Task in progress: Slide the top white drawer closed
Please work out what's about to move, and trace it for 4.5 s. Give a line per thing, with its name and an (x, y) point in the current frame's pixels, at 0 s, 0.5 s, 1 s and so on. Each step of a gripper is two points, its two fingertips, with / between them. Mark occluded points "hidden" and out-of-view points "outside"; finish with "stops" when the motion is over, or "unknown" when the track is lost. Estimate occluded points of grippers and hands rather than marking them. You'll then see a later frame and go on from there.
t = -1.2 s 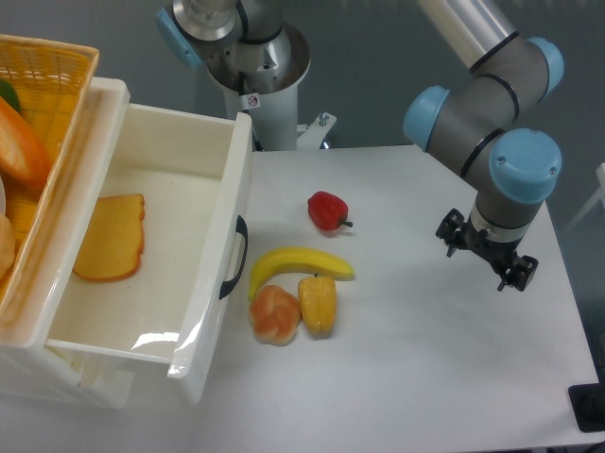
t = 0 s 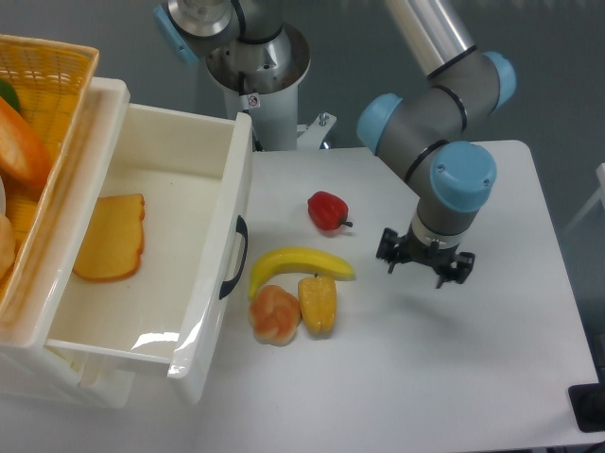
white drawer with black handle: (151, 245) (151, 245) (151, 245) (149, 245) (136, 242) (117, 238) (94, 234) (74, 230) (65, 231) (63, 231)
slice of toast: (111, 239) (111, 239) (111, 239) (108, 238) (95, 235) (84, 233) hidden hidden hidden hidden
gripper: (444, 281)/(395, 266) (351, 292)/(351, 292) (281, 284)/(281, 284) (248, 267)/(248, 267) (232, 257)/(232, 257) (211, 251)/(211, 251) (174, 249)/(174, 249) (146, 244)/(146, 244) (138, 247)/(138, 247) (264, 274)/(208, 259)

